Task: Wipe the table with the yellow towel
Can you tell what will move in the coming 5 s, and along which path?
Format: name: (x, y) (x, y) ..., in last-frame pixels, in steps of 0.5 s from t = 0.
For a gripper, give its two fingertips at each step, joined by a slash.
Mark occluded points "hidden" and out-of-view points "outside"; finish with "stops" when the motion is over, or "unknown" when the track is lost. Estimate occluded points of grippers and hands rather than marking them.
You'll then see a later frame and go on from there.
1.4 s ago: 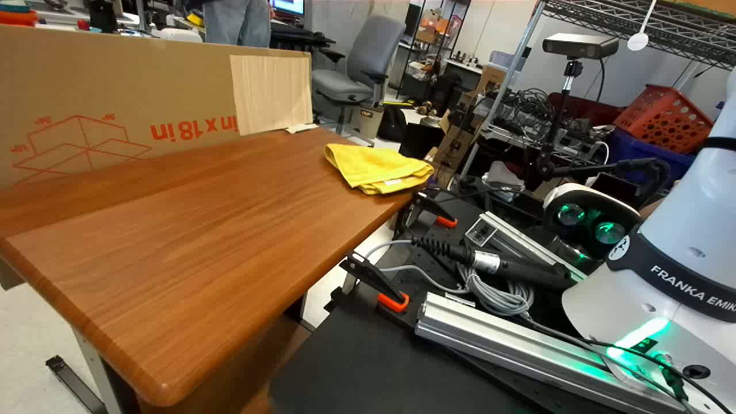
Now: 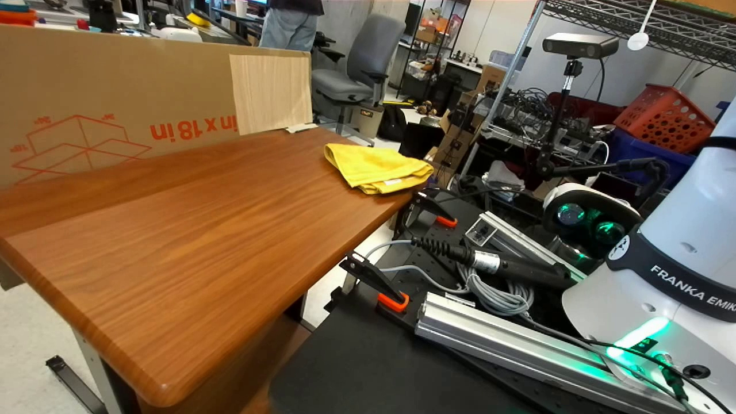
yellow towel: (377, 168) (377, 168) (377, 168) (377, 168) (377, 168) (377, 168) (379, 166) (382, 161) (373, 157) (333, 159) (284, 177)
gripper: outside outside (382, 51)/(342, 46) (397, 123)/(361, 127) (395, 137)/(361, 135) (388, 142)/(352, 141) (389, 183)/(353, 186) (387, 177)/(351, 176) (380, 172)/(344, 168) (341, 173)/(302, 169) (296, 193)/(248, 195)

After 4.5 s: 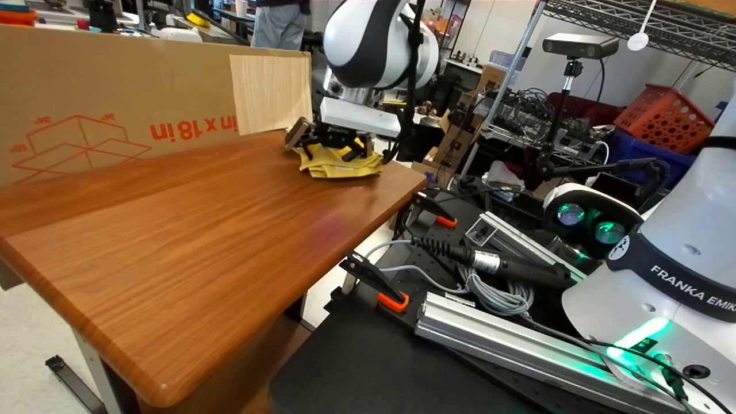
yellow towel: (337, 158) (285, 177) (279, 178) (248, 201) (234, 205) (249, 178) (263, 152) (293, 140) (326, 150) (315, 173) (305, 195)
gripper: (344, 172)/(306, 168) (297, 192)/(250, 193) (295, 191)/(248, 193) (275, 205)/(224, 215) (235, 243)/(170, 267) (195, 223)/(123, 239) (225, 166)/(171, 168) (320, 149)/(283, 148) (339, 166)/(302, 169) (337, 206)/(298, 221) (309, 197)/(265, 218)

